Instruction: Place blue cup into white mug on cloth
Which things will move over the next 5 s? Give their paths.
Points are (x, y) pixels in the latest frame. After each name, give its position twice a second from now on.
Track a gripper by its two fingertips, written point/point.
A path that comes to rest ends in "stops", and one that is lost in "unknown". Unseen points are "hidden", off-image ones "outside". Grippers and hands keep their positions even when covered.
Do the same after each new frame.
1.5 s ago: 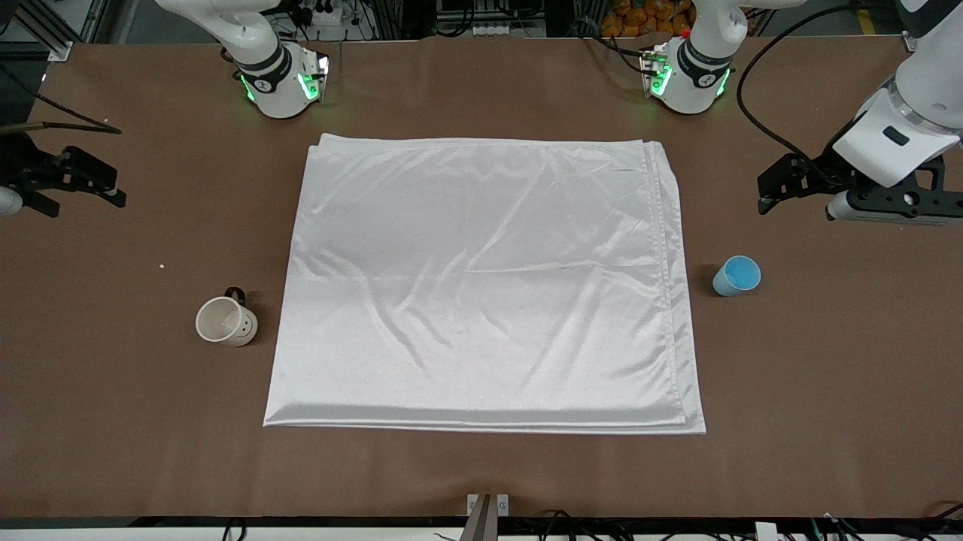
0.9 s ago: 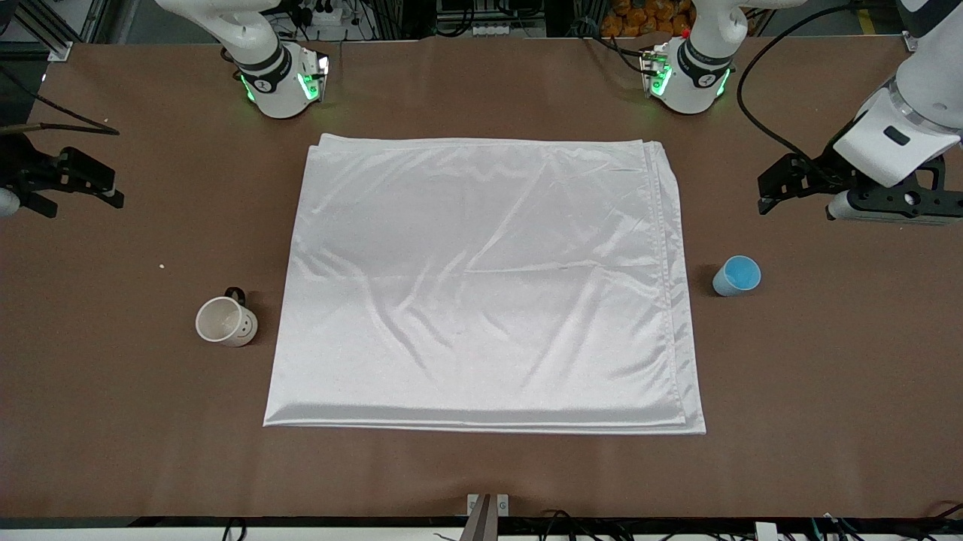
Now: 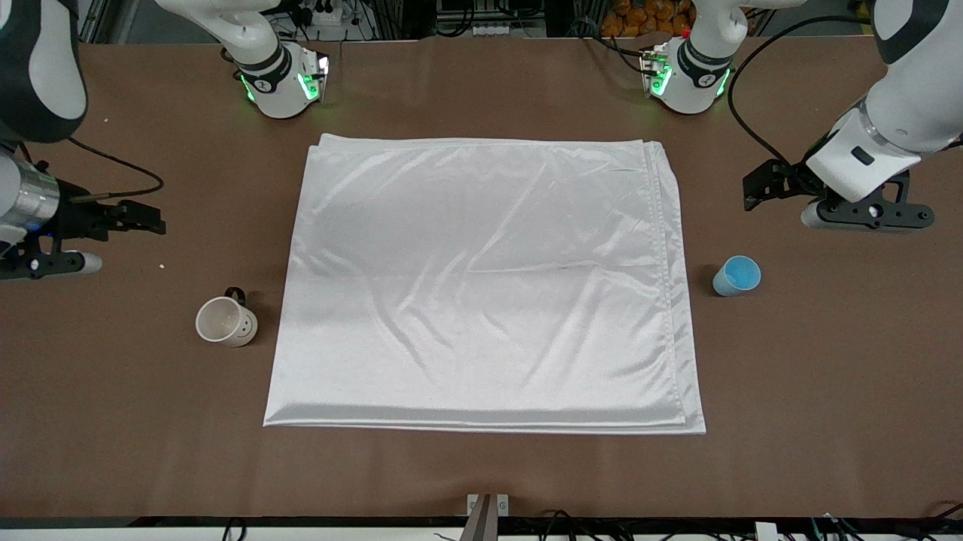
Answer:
white mug: (227, 319) (227, 319) (227, 319) (227, 319) (227, 322) (229, 327) (248, 329) (338, 310) (413, 293) (429, 294) (445, 294)
robot's left gripper: (747, 207)/(806, 211) (728, 233)/(781, 236) (717, 255)/(764, 255) (712, 271)/(755, 270) (701, 277)/(741, 275) (696, 274)/(734, 273) (697, 273)/(727, 272) (714, 275)/(720, 275) (723, 284)/(725, 284) (756, 287)/(757, 287) (765, 279)/(767, 279)
robot's right gripper: (109, 235)/(162, 228) (160, 261)/(205, 256) (188, 268)/(229, 266) (207, 286)/(245, 284) (225, 297)/(242, 296) (225, 303)/(233, 302) (242, 301)/(251, 300) (343, 278)/(352, 278) (425, 264)/(434, 265) (451, 268)/(459, 269) (448, 267)/(476, 272)

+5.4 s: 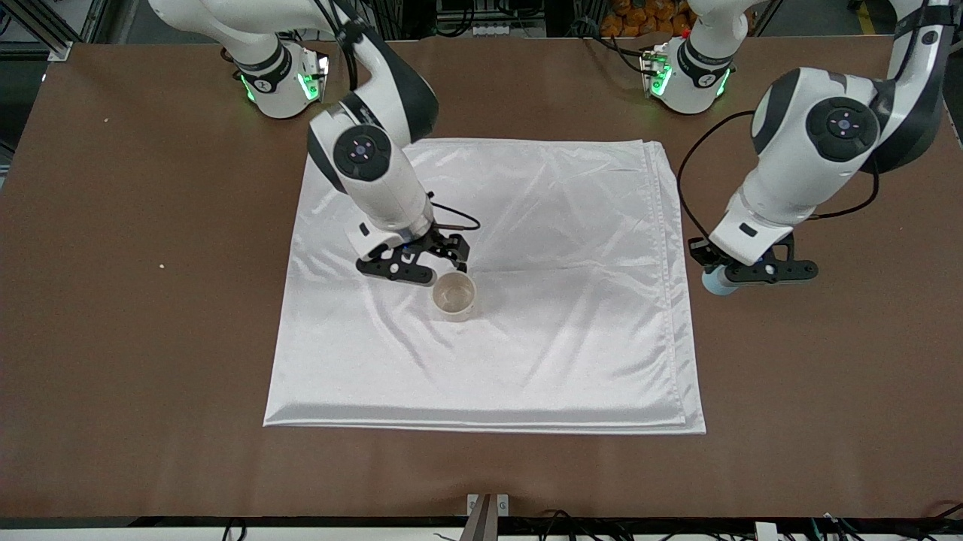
blue cup: (722, 277) (643, 257) (557, 243) (516, 262) (474, 281) (453, 293) stops
robot's left gripper: (708, 270)/(710, 270) (625, 249)/(627, 249) (540, 230)/(542, 230) (483, 242)/(485, 242) (459, 273)/(461, 273) (442, 288)/(444, 288) (436, 280)/(438, 280) (433, 281)/(443, 280) (430, 278)/(457, 276) (463, 264)/(510, 257) (544, 246)/(596, 238)
robot's right gripper: (410, 255)/(455, 262) (309, 212)/(361, 221) (198, 195)/(250, 216) (155, 211)/(209, 227) (134, 220)/(192, 228) (90, 227)/(149, 232) (88, 227)/(147, 232) (79, 232)/(140, 234) stops

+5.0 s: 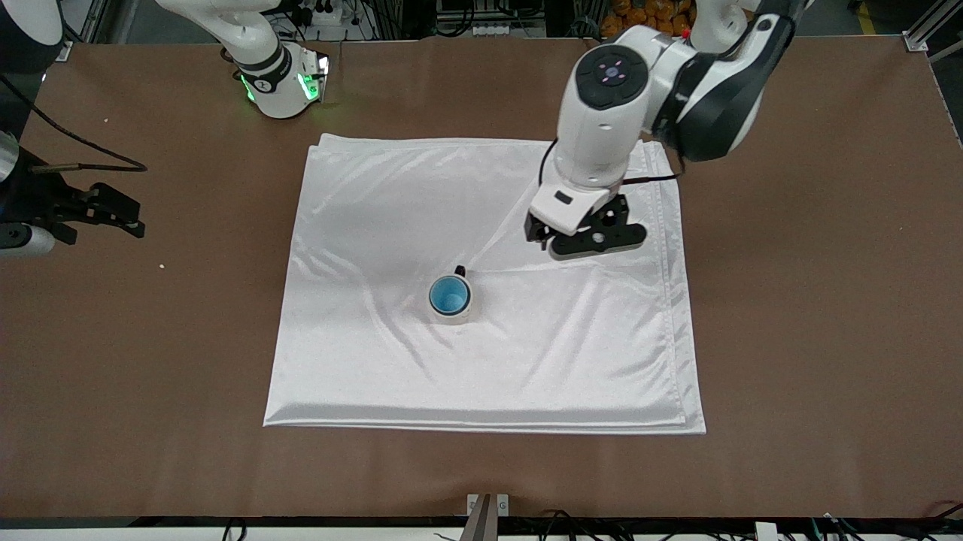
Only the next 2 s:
robot's left gripper: (544, 246)/(596, 238) (662, 226)/(719, 223) (733, 216)/(794, 217) (756, 205)/(820, 206) (749, 214)/(812, 216)

